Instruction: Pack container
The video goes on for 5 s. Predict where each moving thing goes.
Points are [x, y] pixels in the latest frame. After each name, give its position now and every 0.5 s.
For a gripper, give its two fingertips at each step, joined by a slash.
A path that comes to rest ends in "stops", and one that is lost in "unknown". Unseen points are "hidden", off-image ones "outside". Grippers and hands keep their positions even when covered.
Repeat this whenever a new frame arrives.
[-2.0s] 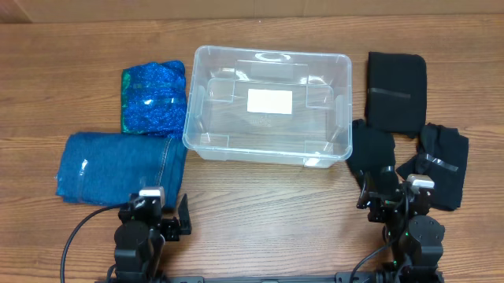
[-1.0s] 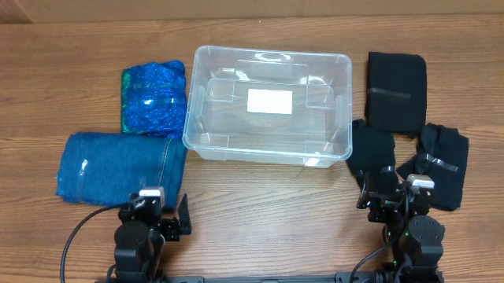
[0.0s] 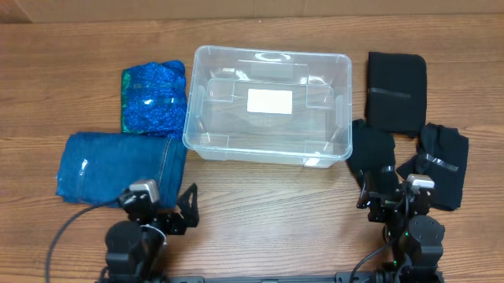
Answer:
folded blue jeans: [121, 170] [121, 170] [121, 170] [128, 168] [103, 123] [154, 55] [301, 96] [293, 116] [284, 118] stops
sparkly blue garment: [154, 98] [154, 98] [154, 98] [156, 97] [160, 100] [162, 101] [162, 101] [162, 101] [162, 101] [164, 101] [168, 106]
robot's left gripper: [158, 188]/[193, 186] [118, 152]/[163, 140] [46, 200]/[57, 162] [77, 170]/[92, 149] [92, 146]/[93, 144] [111, 35]/[113, 32] [269, 65]/[272, 61] [252, 101]/[274, 82] [97, 90]/[124, 61] [136, 103]/[155, 85] [152, 93]/[153, 93]

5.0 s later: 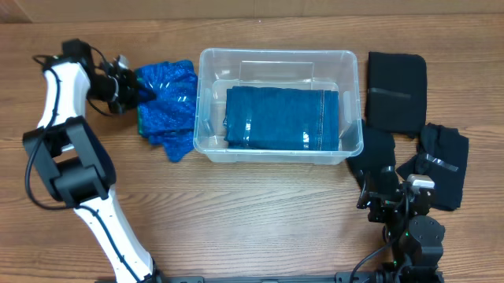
sparkly blue garment: [168, 106] [198, 52] [226, 79] [246, 100] [245, 103] stops
robot's left gripper: [152, 93]/[153, 93] [193, 33]/[193, 33] [254, 71]/[255, 71] [216, 91]/[230, 84] [233, 82]/[248, 81] [241, 105]/[258, 106] [66, 77]/[124, 54] [55, 81]/[111, 55] stops
robot's right gripper: [369, 176]/[410, 179] [369, 176]/[410, 179] [369, 176]/[410, 179] [369, 176]/[410, 179] [369, 176]/[410, 179] [369, 176]/[410, 179] [361, 176]/[401, 177] [340, 181]/[373, 171] [344, 144]/[379, 149] [396, 128]/[422, 153] [383, 136]/[407, 159]

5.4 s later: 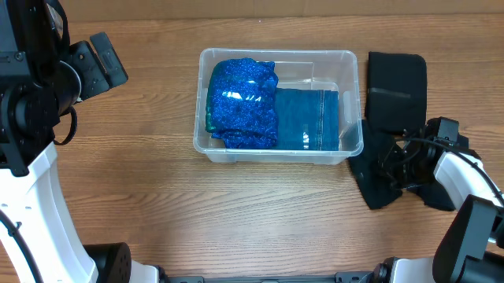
narrow black garment: [375, 165] [364, 96] [320, 100] [297, 111] stops
taped black garment bundle: [438, 165] [438, 165] [438, 165] [438, 165] [438, 165] [434, 165] [421, 127] [341, 86] [323, 95] [328, 106] [328, 106]
robot's right gripper: [372, 167]/[379, 172] [391, 88]/[393, 89] [289, 94]/[303, 103] [392, 82]/[425, 105] [453, 135]/[478, 166] [447, 153]/[467, 179] [450, 137]/[451, 139] [334, 73]/[336, 73] [344, 89]/[364, 94] [354, 83]/[374, 86] [342, 94]/[355, 95]

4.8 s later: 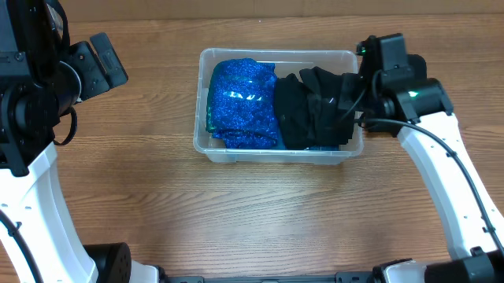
rectangular folded black garment: [396, 93] [396, 93] [396, 93] [396, 93] [396, 93] [396, 93] [396, 93] [396, 93] [398, 85] [400, 72] [305, 65]
robot's right gripper: [344, 91]/[357, 92] [345, 92]/[358, 93] [333, 90]/[341, 90] [320, 116]/[336, 114] [320, 75]/[352, 75] [383, 74]/[417, 84] [399, 70]/[440, 85] [420, 95]/[451, 115] [398, 103]/[410, 111] [403, 62]/[407, 64] [295, 52]/[300, 53]

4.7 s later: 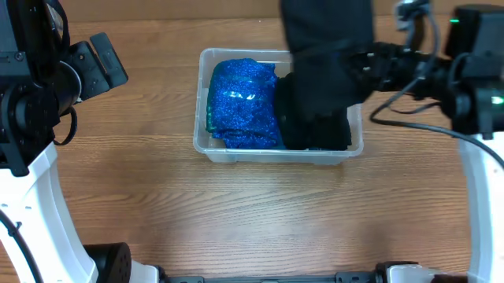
rectangular folded black garment: [328, 50] [290, 75] [293, 97] stops
robot's right gripper: [344, 57]/[349, 57] [292, 71]/[296, 72] [324, 91]/[357, 97] [330, 80]/[363, 82] [313, 89]/[324, 88] [303, 101]/[317, 100] [336, 89]/[389, 84] [417, 116]/[488, 110] [383, 170]/[433, 168] [357, 180]/[398, 178] [357, 179]/[398, 176]

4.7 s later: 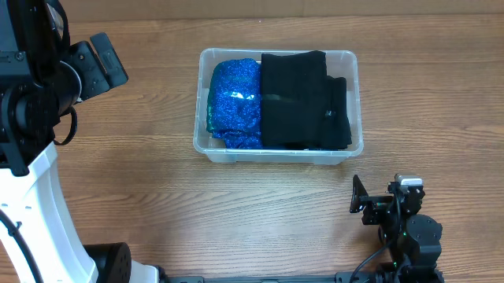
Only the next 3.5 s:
robot's left gripper: [55, 82]/[111, 56] [55, 82]/[111, 56] [42, 87]/[102, 64] [112, 163]/[161, 160] [138, 182]/[180, 182] [143, 184]/[183, 184] stops

